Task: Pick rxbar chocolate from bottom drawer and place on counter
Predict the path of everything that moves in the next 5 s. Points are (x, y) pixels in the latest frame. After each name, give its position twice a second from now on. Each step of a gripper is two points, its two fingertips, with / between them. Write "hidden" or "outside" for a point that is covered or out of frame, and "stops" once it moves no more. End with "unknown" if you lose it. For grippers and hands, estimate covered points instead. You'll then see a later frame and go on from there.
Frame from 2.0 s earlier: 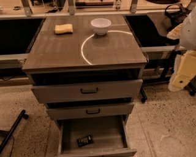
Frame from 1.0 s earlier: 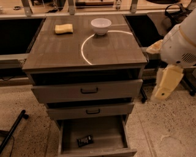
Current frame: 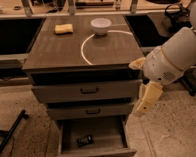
robot gripper: (129, 66)/(136, 114) (122, 76)/(132, 123) (113, 95)/(126, 141) (111, 106)/(121, 148) (109, 111)/(116, 149) (108, 113)/(113, 149) (105, 117)/(108, 149) (104, 117)/(107, 150) (103, 119)/(104, 150) (98, 122)/(99, 151) (95, 123)/(96, 150)

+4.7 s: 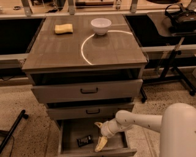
robot gripper: (95, 123)/(97, 151) (94, 123)/(96, 150) (93, 122)/(95, 149) (91, 122)/(93, 147) (89, 121)/(90, 146) (87, 123)/(88, 148) (85, 124)/(87, 148) (83, 126)/(86, 149) (82, 127)/(85, 151) (81, 130)/(83, 150) (80, 133)/(81, 149)

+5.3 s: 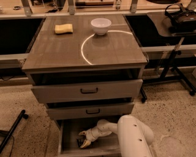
black rxbar chocolate bar: (85, 140) (86, 139) (90, 137) (94, 135) (96, 135) (98, 135) (100, 136) (102, 136) (102, 135) (102, 132) (104, 127)
robot gripper: (79, 134)/(81, 147) (80, 136)/(82, 145) (83, 135)/(85, 143) (87, 133)/(89, 141) (89, 132)/(91, 141) (91, 132)/(93, 141) (93, 132)/(95, 142) (94, 132)/(96, 142) (94, 131)/(96, 141) (94, 128)/(97, 139) (95, 123)/(99, 135)

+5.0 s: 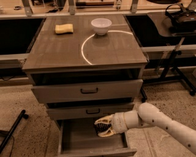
black rxbar chocolate bar: (104, 127) (106, 122) (112, 108) (116, 100) (117, 90) (119, 73) (121, 55) (122, 49) (121, 47) (118, 43) (110, 38)
robot gripper: (95, 123)/(99, 135) (97, 118)/(100, 130) (103, 102)/(105, 115) (106, 94)/(107, 107) (107, 83)/(108, 97) (109, 67)/(110, 80) (111, 48)/(111, 62) (113, 42)/(113, 55) (112, 38)/(111, 51) (109, 34)/(107, 46) (101, 29)/(100, 40)

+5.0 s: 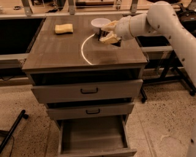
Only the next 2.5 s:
black rxbar chocolate bar: (110, 38) (100, 37) (94, 40) (90, 46) (89, 48) (89, 48)
robot gripper: (101, 29)/(100, 40) (91, 28)/(90, 39) (87, 27)/(85, 42) (85, 27)/(83, 46) (92, 22)/(87, 50) (100, 17)/(92, 52)

